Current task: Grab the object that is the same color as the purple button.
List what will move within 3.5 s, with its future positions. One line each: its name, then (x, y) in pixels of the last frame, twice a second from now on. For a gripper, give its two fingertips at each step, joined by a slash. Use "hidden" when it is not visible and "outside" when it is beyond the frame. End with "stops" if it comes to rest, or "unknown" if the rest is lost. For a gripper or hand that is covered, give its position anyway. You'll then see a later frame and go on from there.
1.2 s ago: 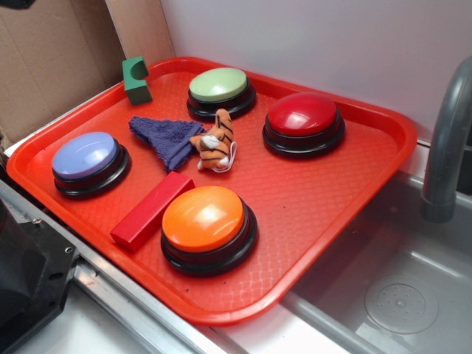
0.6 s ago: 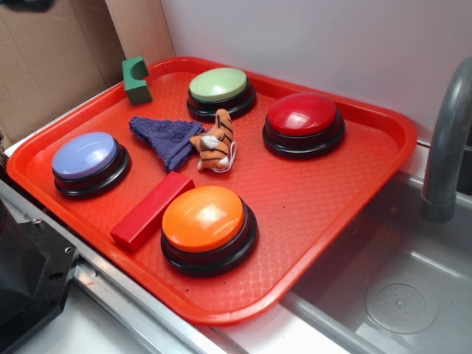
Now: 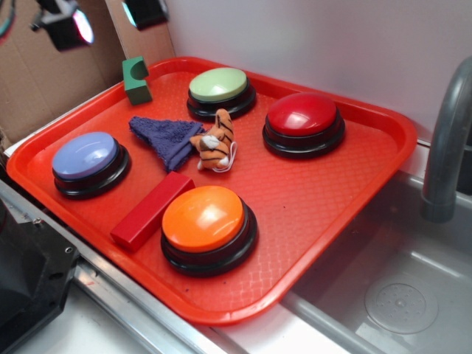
purple cloth: (167, 139) (167, 139) (167, 139) (168, 139) (169, 140) (171, 141) (164, 138) (158, 133)
robot's right gripper: (89, 52)/(149, 33) (132, 100)/(184, 82) (151, 129)/(201, 114) (154, 149)/(204, 134) (160, 151)/(209, 136) (164, 153)/(202, 141) (166, 149)/(197, 139) (152, 125)/(180, 118)

